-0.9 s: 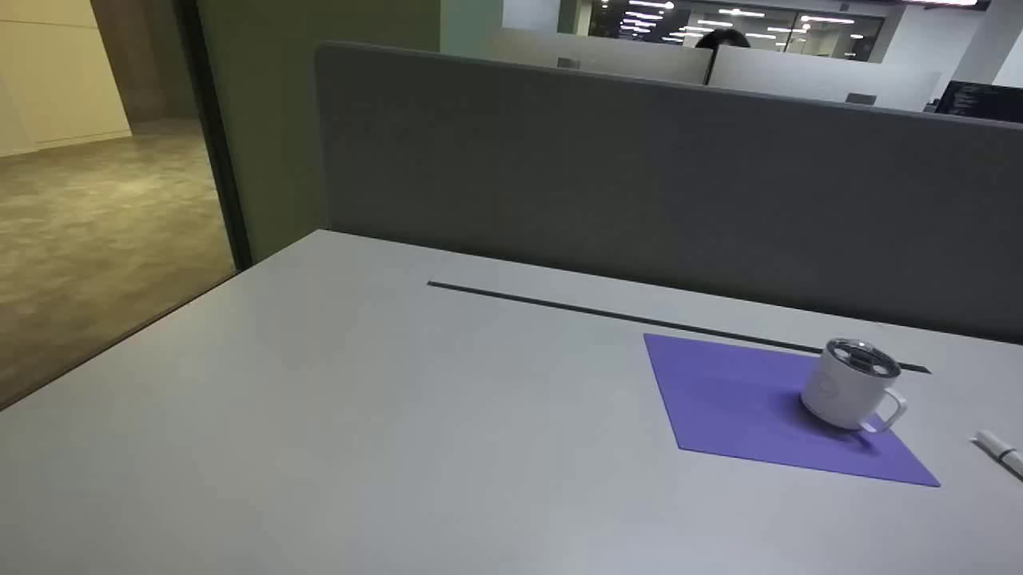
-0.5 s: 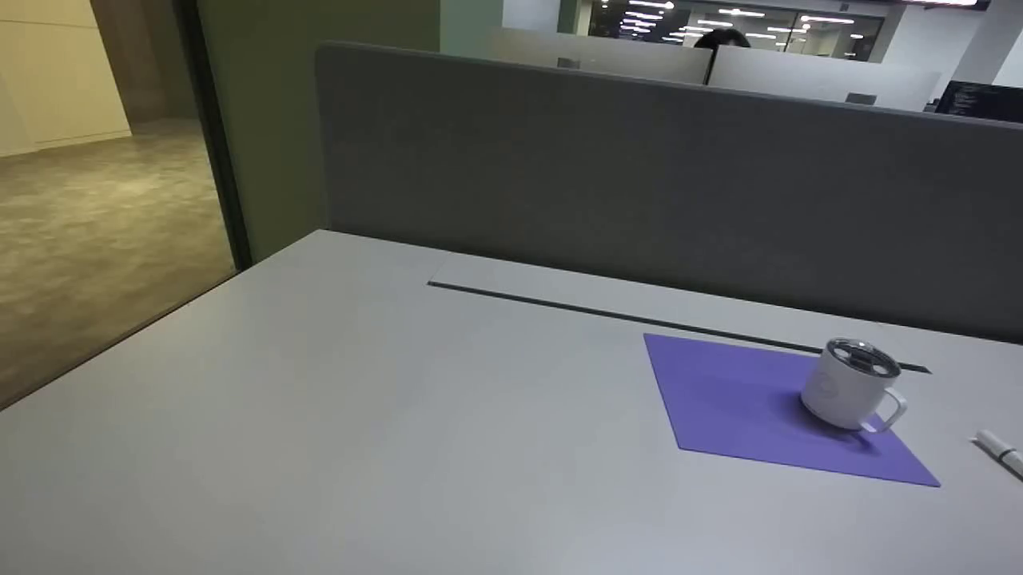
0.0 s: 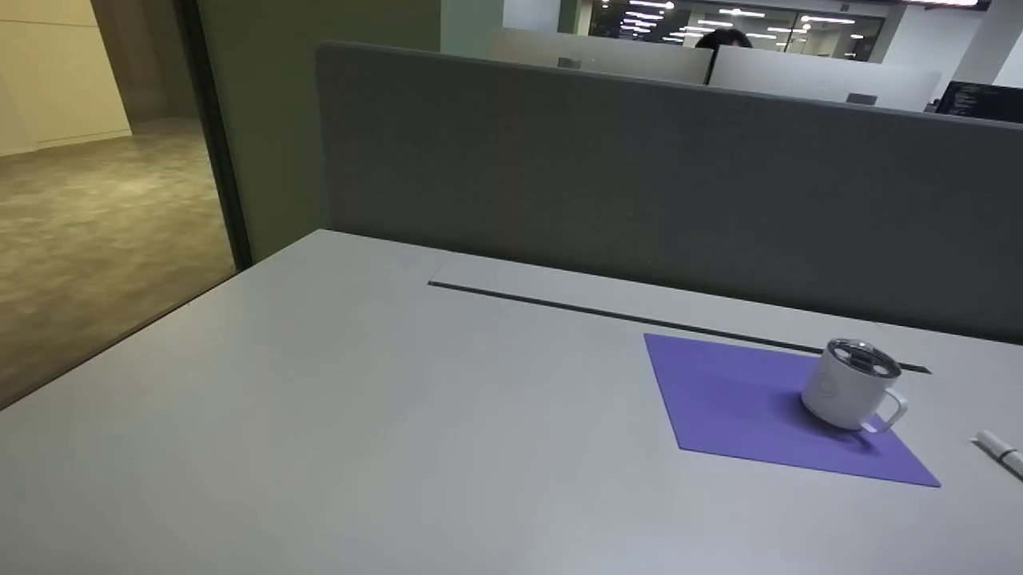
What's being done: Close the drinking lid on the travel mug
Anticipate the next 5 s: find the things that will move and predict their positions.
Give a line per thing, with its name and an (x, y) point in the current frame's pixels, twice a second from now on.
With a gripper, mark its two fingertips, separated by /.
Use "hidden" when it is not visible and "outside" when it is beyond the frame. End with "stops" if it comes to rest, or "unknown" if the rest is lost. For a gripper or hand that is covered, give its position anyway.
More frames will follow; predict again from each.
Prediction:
black robot gripper: outside (1002, 26)/(997, 23) (991, 137)/(986, 133) (968, 185)/(964, 180) (944, 233)/(941, 228) (925, 273)/(922, 268) (913, 296)/(911, 292) (902, 320)/(900, 315) (891, 332)/(889, 328) (875, 342)/(872, 337) (861, 357)/(859, 352)

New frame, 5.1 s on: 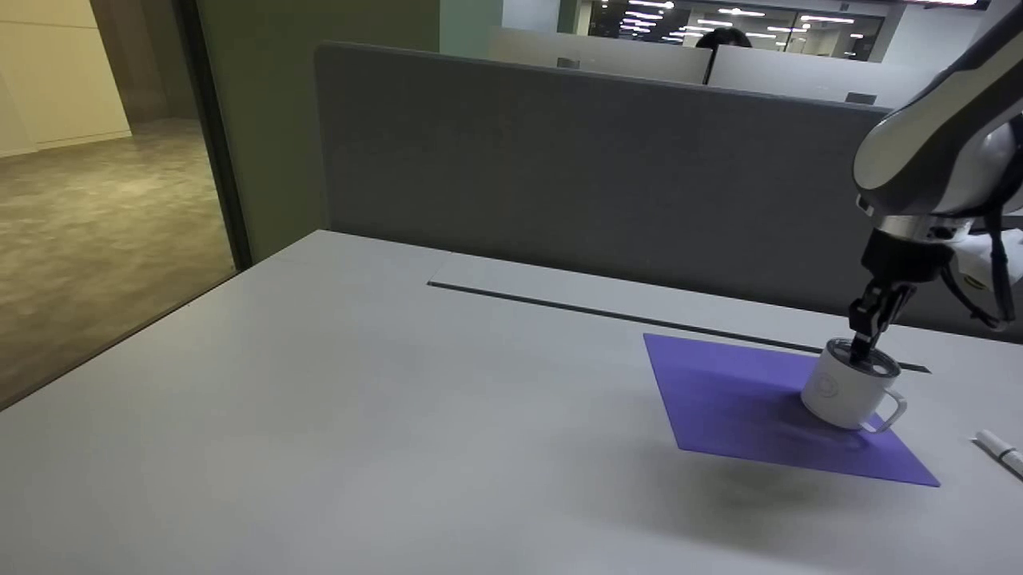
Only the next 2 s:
black robot gripper: (858, 361)/(857, 356) (859, 363)/(857, 358) (864, 364)/(862, 359) (879, 342)/(876, 338) (893, 303)/(892, 299)

